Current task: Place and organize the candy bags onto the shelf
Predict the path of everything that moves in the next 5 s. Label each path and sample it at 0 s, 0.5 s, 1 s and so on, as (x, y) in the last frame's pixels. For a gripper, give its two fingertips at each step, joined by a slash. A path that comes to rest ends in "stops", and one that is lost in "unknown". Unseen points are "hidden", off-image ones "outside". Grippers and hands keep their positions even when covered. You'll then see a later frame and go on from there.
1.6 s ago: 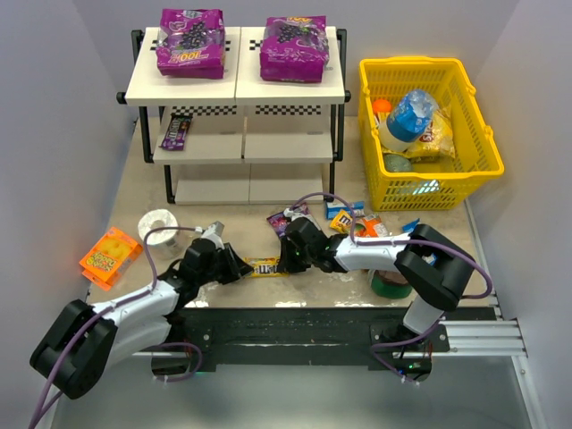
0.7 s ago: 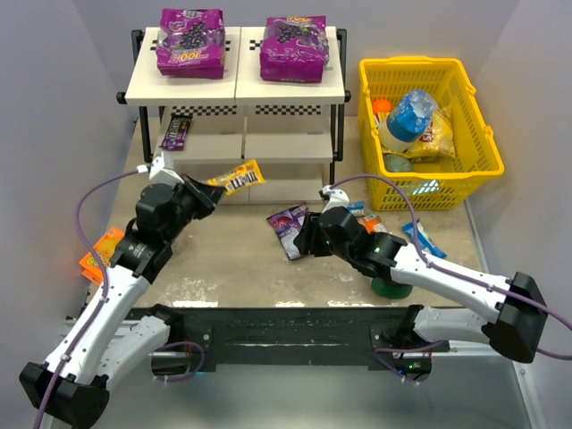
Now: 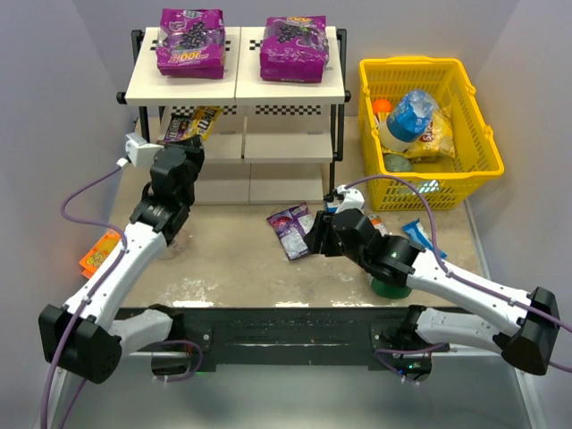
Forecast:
robot's left gripper: (196, 136)/(196, 136) (191, 127)/(191, 127) (197, 135)/(197, 135) (198, 141)/(200, 126) (193, 140)/(199, 118) (189, 141)/(199, 130) (195, 130)/(199, 126) (201, 141)/(204, 139) (201, 139)/(206, 135) (198, 169)/(218, 158) (233, 216)/(251, 210)
robot's right gripper: (305, 238)/(321, 237) (308, 235)/(326, 235) (309, 235)/(327, 235) (310, 235)/(329, 235) (312, 236)/(331, 236) (309, 230)/(331, 230) (310, 230)/(332, 229) (311, 230)/(333, 230) (313, 228)/(335, 228) (338, 210)/(364, 216) (342, 224)/(366, 228)

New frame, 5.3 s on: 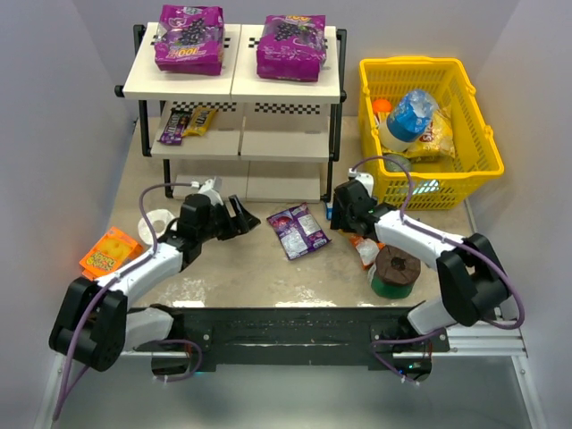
purple and white candy bag: (298, 231) (298, 231) (284, 232) (276, 234) (276, 234) (275, 234) (273, 233) (273, 232) (272, 232) (272, 234) (268, 225)
robot's left gripper: (241, 226)/(259, 221) (249, 240)/(266, 235) (245, 240)/(262, 234) (231, 247)/(249, 239) (243, 260)/(262, 251) (254, 259)/(270, 247) (255, 254)/(268, 240) (260, 250)/(271, 237) (260, 248)/(267, 240) (262, 245)/(264, 242) (259, 234)/(259, 234)
robot's right gripper: (337, 222)/(360, 224) (315, 237)/(335, 234) (293, 253)/(307, 249) (279, 246)/(298, 243) (302, 241)/(307, 241) (287, 257)/(290, 256) (287, 234)/(292, 234) (283, 225)/(286, 224) (283, 227)/(285, 227) (288, 233)/(291, 233) (291, 220)/(309, 220)

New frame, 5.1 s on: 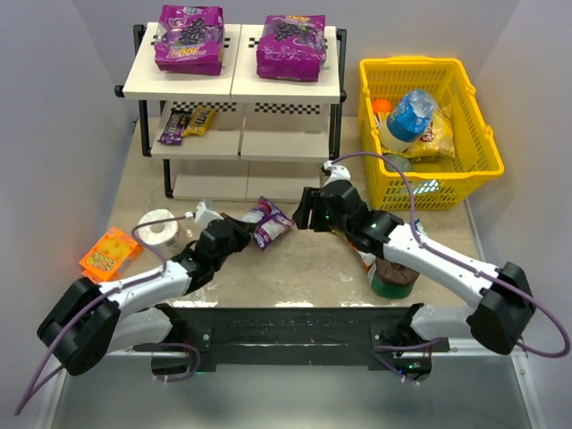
purple and white candy bag: (267, 223) (237, 190) (224, 177) (223, 172) stops
orange and white candy bag: (372, 241) (372, 241) (372, 241) (372, 241) (372, 241) (372, 241) (372, 241) (371, 241) (351, 245) (317, 258) (306, 263)
robot's left gripper: (254, 224)/(254, 224) (227, 191)/(227, 191) (213, 180)/(213, 180) (216, 177)/(216, 176) (219, 173)/(219, 171) (215, 182)/(217, 167) (220, 203)/(226, 189) (240, 221)/(254, 213) (242, 229)/(256, 222) (241, 232)/(256, 225) (250, 244)/(265, 238)
robot's right gripper: (294, 217)/(312, 216) (302, 224)/(320, 224) (305, 224)/(324, 224) (307, 227)/(327, 227) (308, 227)/(327, 227) (309, 226)/(331, 227) (323, 227)/(345, 229) (339, 235)/(362, 234) (343, 230)/(343, 230) (288, 257)/(305, 249) (315, 255)/(324, 254)

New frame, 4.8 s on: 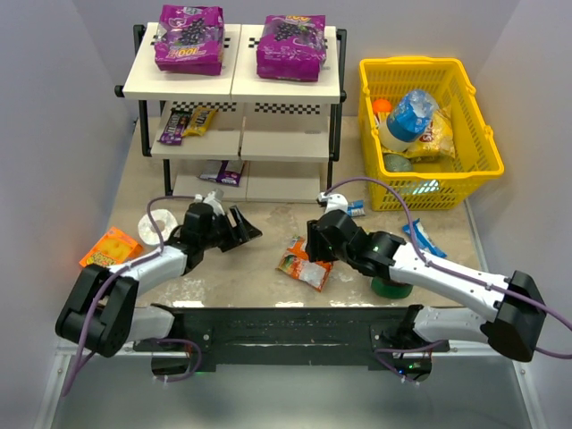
orange and white candy bag: (306, 263) (306, 263) (311, 265) (312, 264) (304, 252) (284, 217) (267, 197) (272, 171) (281, 172) stops
robot's left gripper: (245, 239)/(260, 233) (267, 246)/(281, 242) (287, 253)/(298, 251) (294, 255)/(298, 254) (292, 246)/(292, 246) (267, 216)/(267, 216) (253, 201)/(253, 201) (267, 172)/(267, 172) (276, 176)/(276, 176) (281, 179)/(282, 175) (282, 195)/(284, 183)
robot's right gripper: (307, 249)/(322, 246) (327, 272)/(330, 272) (330, 270)/(335, 270) (331, 269)/(336, 269) (326, 258)/(347, 258) (330, 243)/(352, 244) (336, 235)/(359, 236) (338, 237)/(362, 237) (345, 237)/(369, 238) stops

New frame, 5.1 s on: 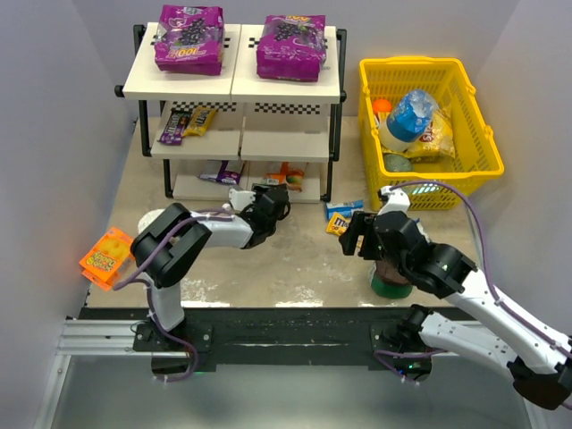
yellow M&M's bag: (349, 229) (349, 229) (349, 231) (346, 231) (338, 235) (330, 240) (329, 240) (330, 239) (333, 239) (333, 239) (323, 220)
robot's left gripper: (281, 197)/(284, 185) (251, 214)/(260, 203) (251, 238)/(267, 232) (260, 243)/(276, 239) (265, 246)/(280, 243) (275, 247)/(288, 244) (295, 247)/(308, 243) (306, 244)/(318, 240) (316, 242)/(323, 239) (320, 242)/(320, 242) (316, 225)/(316, 225)
robot's right gripper: (341, 237)/(366, 238) (314, 231)/(331, 231) (334, 221)/(347, 225) (335, 225)/(346, 227) (318, 242)/(327, 242) (334, 234)/(345, 235) (343, 235)/(346, 236) (343, 236)/(346, 236) (345, 237)/(348, 237) (347, 237)/(353, 238) (343, 220)/(369, 226)

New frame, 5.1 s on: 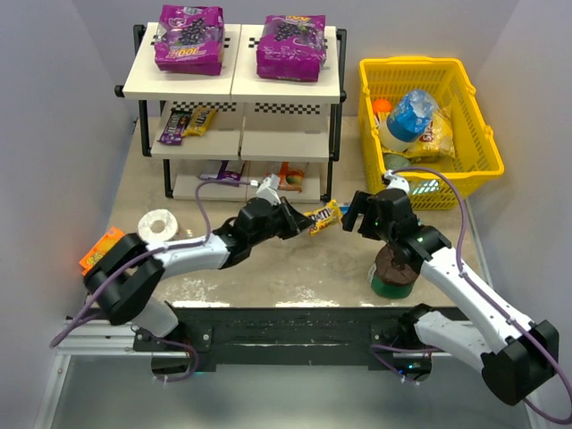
yellow M&M's bag: (322, 217) (284, 184) (243, 150) (235, 135) (237, 127) (238, 122) (235, 128) stops
robot's left gripper: (313, 222)/(313, 222) (258, 196)/(258, 196) (230, 161)/(230, 161) (235, 132)/(235, 132) (234, 122)/(234, 122) (234, 130)/(236, 126) (229, 141)/(235, 126) (234, 145)/(236, 140) (233, 144)/(234, 141) (218, 164)/(227, 153) (217, 226)/(232, 217)

